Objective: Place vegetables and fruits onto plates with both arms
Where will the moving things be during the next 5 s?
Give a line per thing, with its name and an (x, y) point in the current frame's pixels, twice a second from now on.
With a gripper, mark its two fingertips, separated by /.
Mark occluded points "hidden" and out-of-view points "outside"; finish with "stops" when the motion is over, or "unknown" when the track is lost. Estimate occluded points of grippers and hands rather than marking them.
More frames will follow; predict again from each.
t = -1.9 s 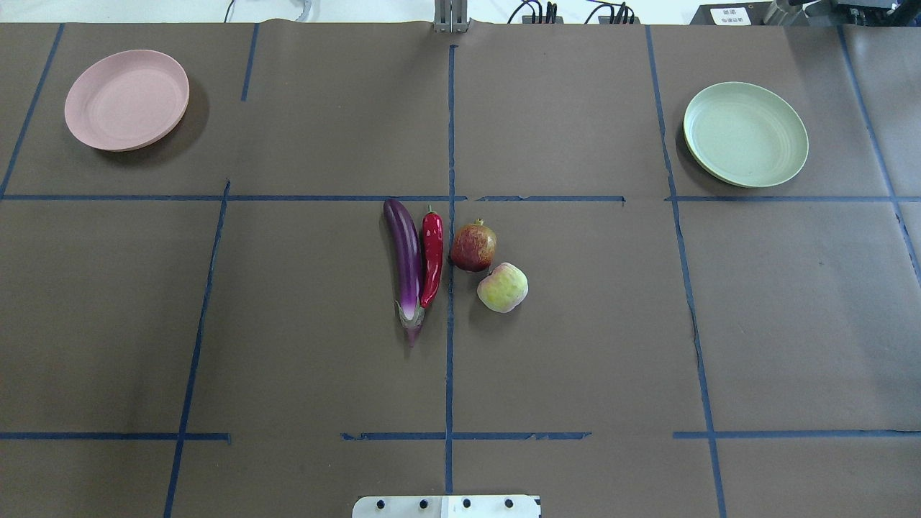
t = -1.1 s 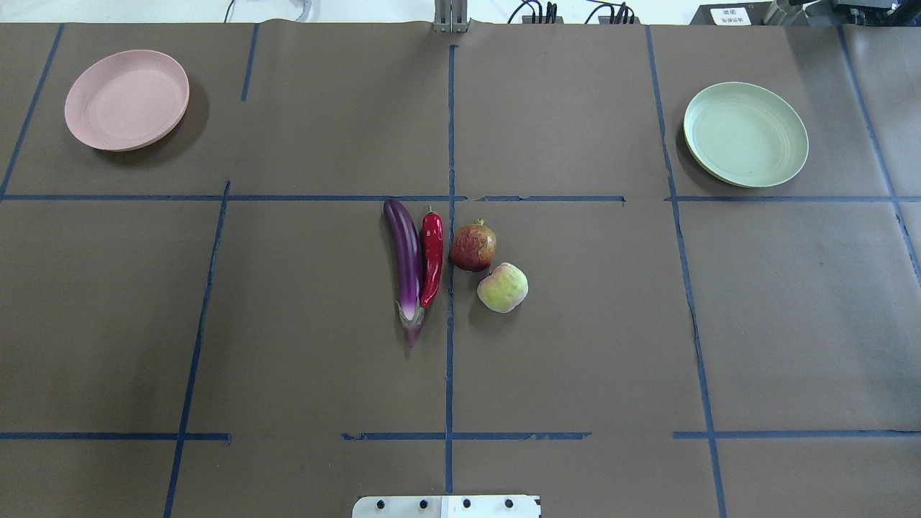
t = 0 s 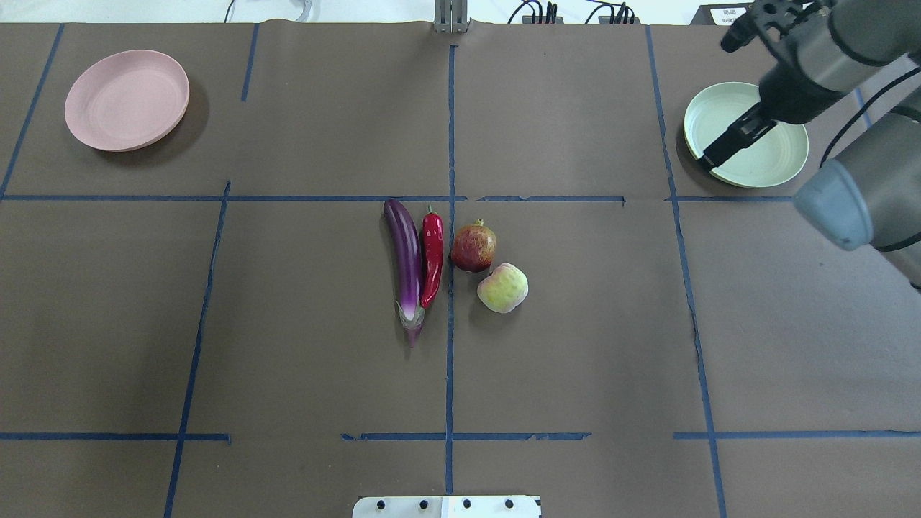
pale green peach: (502, 288) (502, 288) (502, 288) (502, 288) (502, 287) (511, 268) (581, 198) (697, 112) (748, 133) (772, 154) (772, 155)
robot's right gripper: (699, 166)/(739, 134) (540, 238)/(585, 203) (481, 285)/(525, 250) (482, 298)/(524, 264) (486, 299)/(525, 266) (489, 276)/(525, 250) (566, 178)/(609, 162) (671, 110)/(714, 103) (734, 128)/(772, 122) (753, 156)/(790, 151) (750, 147)/(795, 142)

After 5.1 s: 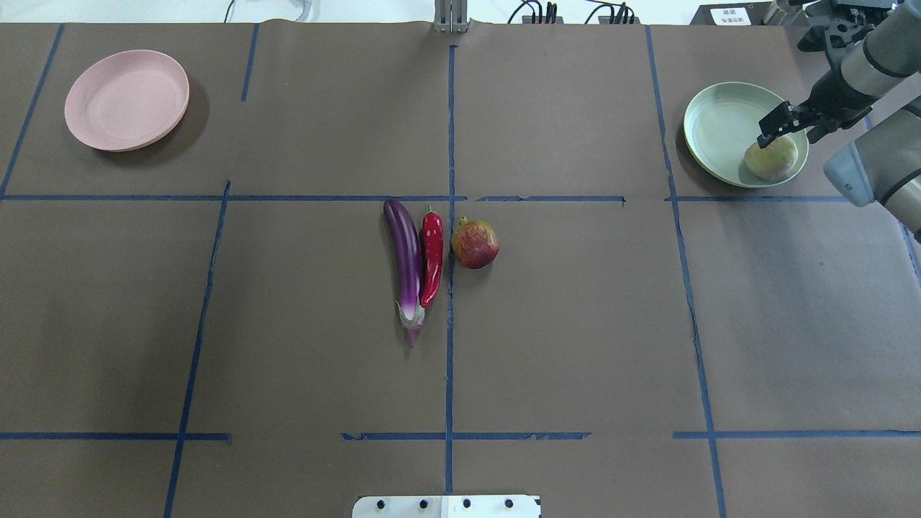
purple eggplant: (406, 268) (406, 268) (406, 268) (406, 268) (411, 270) (423, 276) (426, 279) (415, 281) (356, 229) (244, 160) (131, 104)
robot's left gripper: outside outside/(25, 199) (153, 195)/(203, 202) (315, 220)/(366, 213) (354, 236)/(404, 227) (370, 245)/(419, 235) (376, 250)/(421, 241) (391, 248)/(413, 242) (338, 193)/(362, 187) (200, 96)/(220, 95) (125, 64)/(145, 66)
robot's right gripper: (757, 142)/(802, 137) (821, 118)/(867, 111) outside outside outside outside outside outside outside outside outside

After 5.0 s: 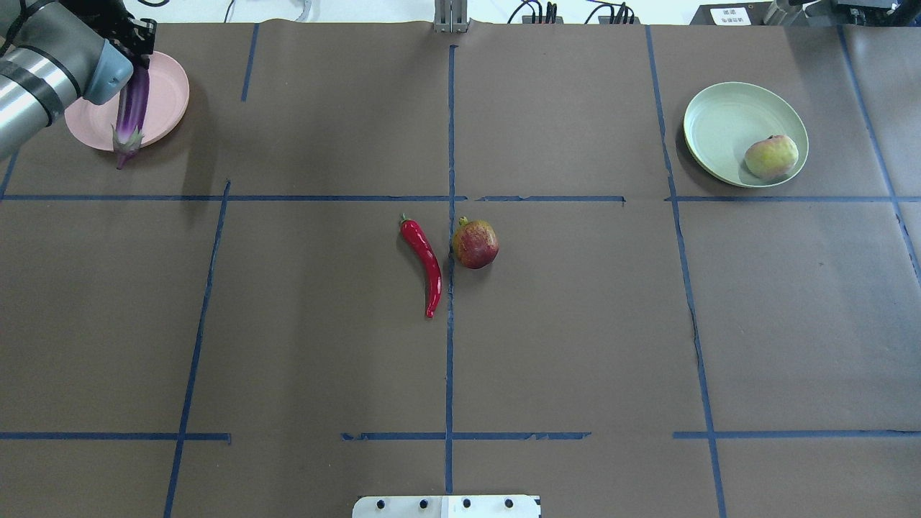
red pomegranate: (475, 245) (475, 245) (475, 245) (475, 245) (475, 245) (475, 245) (475, 245) (475, 245) (475, 245) (478, 236) (487, 215)
robot's left gripper: (126, 64)/(146, 66) (99, 62)/(128, 66) (75, 66)/(128, 71) (28, 81)/(81, 81) outside/(35, 123) outside/(21, 142) outside/(24, 146) stops
robot's right gripper: outside outside (915, 158)/outside (823, 154)/(869, 141) (695, 157)/(744, 149) (545, 188)/(598, 176) (451, 222)/(506, 205) (442, 239)/(494, 221) (446, 246)/(495, 227) (451, 255)/(498, 237) (459, 238)/(497, 224)

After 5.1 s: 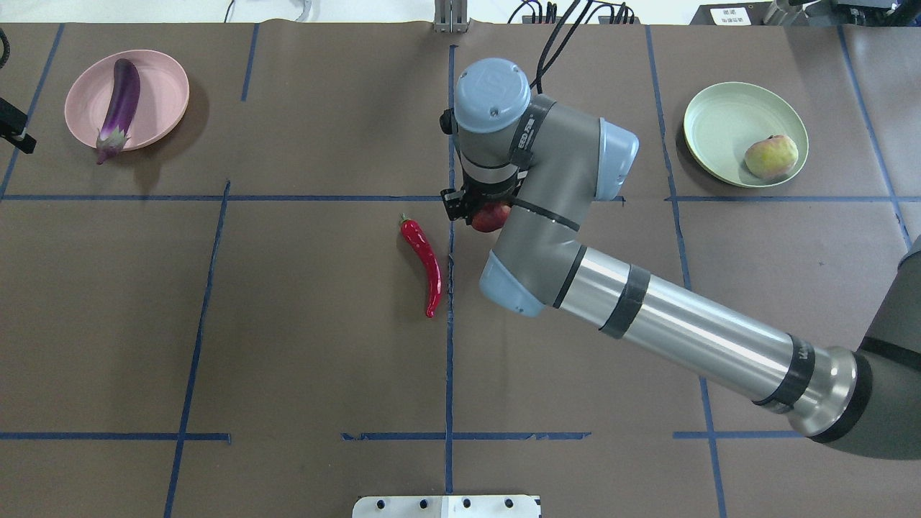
red pomegranate: (489, 210) (607, 129) (722, 105) (745, 121) stops
red chili pepper: (424, 265) (424, 265) (424, 265) (424, 265) (424, 265) (424, 265) (424, 265) (424, 265) (424, 265) (424, 265) (409, 247)
robot's left gripper: outside/(29, 148) outside/(30, 148) outside/(30, 148) outside/(32, 149) outside/(54, 158) (90, 173)/(147, 178) (224, 202)/(283, 199) (324, 219)/(380, 209) (380, 232)/(430, 219) (395, 246)/(436, 235) (402, 234)/(419, 230)
robot's right gripper: (468, 218)/(507, 206) (588, 127)/(626, 113) (709, 110)/(742, 93) (723, 133)/(756, 115) (750, 105)/(792, 86) (872, 81)/outside outside outside stops

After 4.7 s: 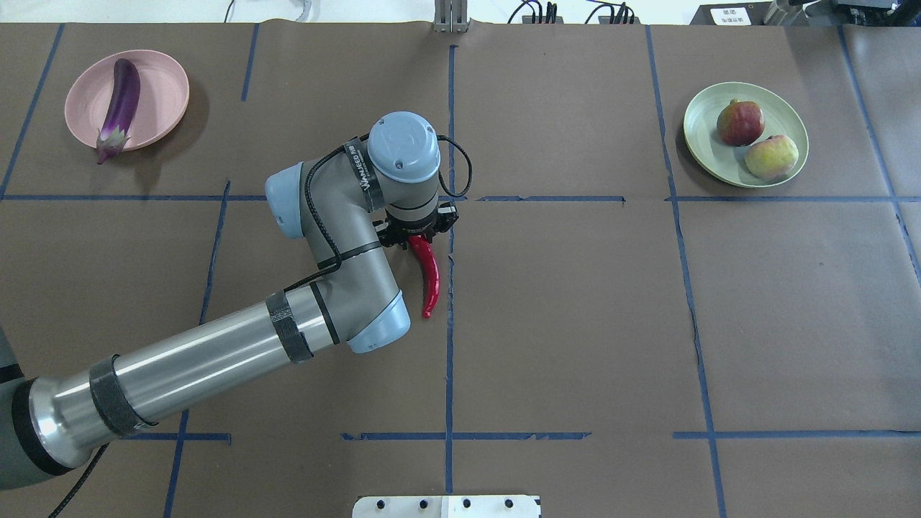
red chili pepper: (424, 266) (379, 220) (245, 112) (153, 92) (151, 102) stops
robot's left gripper: (403, 245)/(429, 239) (380, 204)/(397, 201) (247, 93)/(265, 93) (138, 64)/(157, 65) (124, 70)/(157, 73) (90, 86)/(143, 91) (15, 136)/(66, 139) outside outside outside outside

